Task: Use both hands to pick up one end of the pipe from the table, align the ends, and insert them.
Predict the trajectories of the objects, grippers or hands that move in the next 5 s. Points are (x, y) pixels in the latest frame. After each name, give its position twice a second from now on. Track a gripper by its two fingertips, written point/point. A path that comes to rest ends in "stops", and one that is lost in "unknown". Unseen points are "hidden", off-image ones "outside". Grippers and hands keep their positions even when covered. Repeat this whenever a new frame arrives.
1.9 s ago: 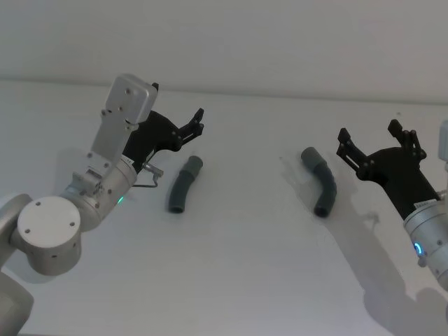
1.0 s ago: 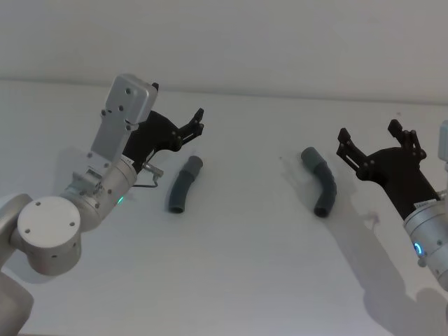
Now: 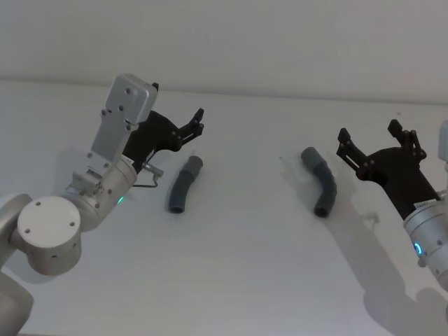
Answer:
robot's right gripper: (342, 131)/(391, 121) (342, 131)/(391, 121) (342, 131)/(391, 121) (335, 140)/(382, 129) (324, 161)/(369, 148) (319, 167)/(362, 154) (314, 173)/(356, 160) (310, 178)/(351, 167) (310, 177)/(349, 168) (318, 174)/(340, 169) (325, 173)/(334, 171)

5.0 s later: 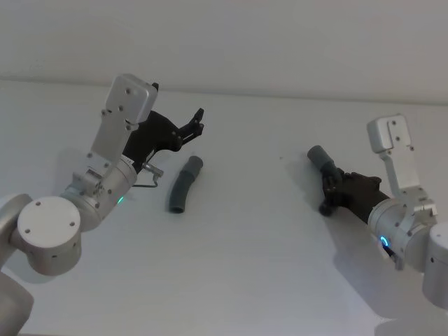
grey hose with white connector: (186, 180) (186, 180) (186, 180) (186, 180) (186, 180) (186, 180) (187, 180) (187, 179) (188, 179) (187, 176) (185, 156)
grey hose with wide socket: (329, 178) (329, 178) (329, 178) (329, 178) (329, 178) (329, 178) (329, 178) (329, 178) (329, 178) (330, 175) (334, 159)
robot's left gripper: (158, 86)/(201, 112) (166, 98)/(208, 124) (174, 124)/(215, 148) (170, 142)/(211, 164) (173, 149)/(212, 171) (171, 161)/(210, 181) (171, 164)/(210, 183) (178, 166)/(205, 180) (185, 170)/(198, 177) (185, 168)/(198, 175) (184, 143)/(198, 152)
robot's right gripper: (325, 173)/(334, 171) (325, 173)/(334, 171) (325, 174)/(334, 172) (325, 174)/(334, 172) (325, 174)/(334, 172) (325, 174)/(334, 172) (325, 174)/(334, 172) (325, 174)/(334, 172) (325, 174)/(334, 172) (326, 173)/(334, 171) (329, 150)/(337, 148)

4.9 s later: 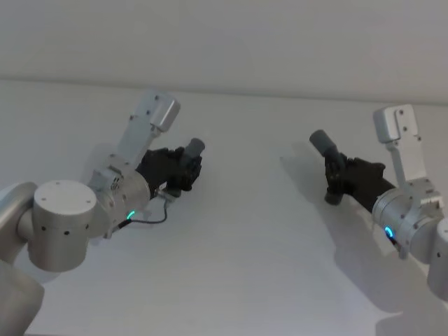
grey hose with white connector: (186, 162) (182, 131) (183, 118) (189, 116) (201, 124) (212, 133) (218, 138) (223, 147) (231, 164) (240, 177) (254, 179)
grey hose with wide socket: (333, 164) (337, 138) (341, 126) (347, 128) (359, 148) (375, 171) (388, 184) (392, 187) stops
robot's left gripper: (184, 151)/(198, 159) (180, 117)/(194, 127) (181, 103)/(193, 116) (189, 106)/(199, 120) (202, 114)/(211, 129) (216, 126)/(223, 142) (220, 130)/(226, 146) (225, 138)/(230, 154) (232, 158)/(234, 176) (242, 170)/(241, 189) (256, 172)/(255, 191)
robot's right gripper: (328, 157)/(336, 155) (330, 129)/(338, 126) (330, 118)/(338, 113) (334, 123)/(340, 115) (345, 147)/(348, 138) (366, 176)/(366, 166) (377, 187)/(376, 176) (380, 190)/(379, 179) stops

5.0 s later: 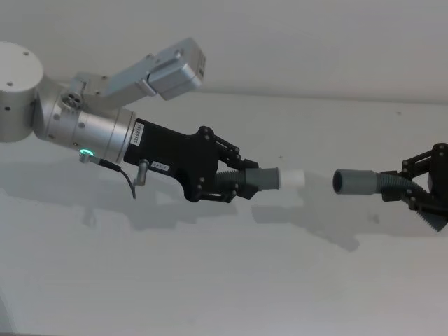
grey hose with white connector: (254, 179) (264, 178) (274, 178) (280, 178) (282, 179) (280, 181) (280, 181) (284, 177) (287, 173) (289, 168) (289, 164)
grey hose with wide socket: (393, 188) (393, 188) (393, 188) (393, 188) (392, 188) (390, 188) (387, 189) (385, 191) (384, 193) (384, 193) (384, 190)
robot's left gripper: (256, 172)/(255, 191) (267, 171)/(266, 189) (276, 171)/(274, 190) (282, 171)/(280, 190) (283, 171)/(281, 190) (282, 174)/(279, 193) (281, 174)/(279, 192) (284, 171)/(282, 189) (289, 165)/(287, 184) (291, 157)/(290, 177) (291, 157)/(290, 177)
robot's right gripper: (381, 191)/(380, 180) (381, 191)/(380, 180) (381, 191)/(380, 180) (381, 191)/(380, 180) (380, 191)/(379, 180) (377, 190)/(376, 179) (373, 192)/(372, 181) (371, 194)/(369, 183) (370, 197)/(369, 186) (371, 199)/(369, 187) (373, 194)/(370, 182)

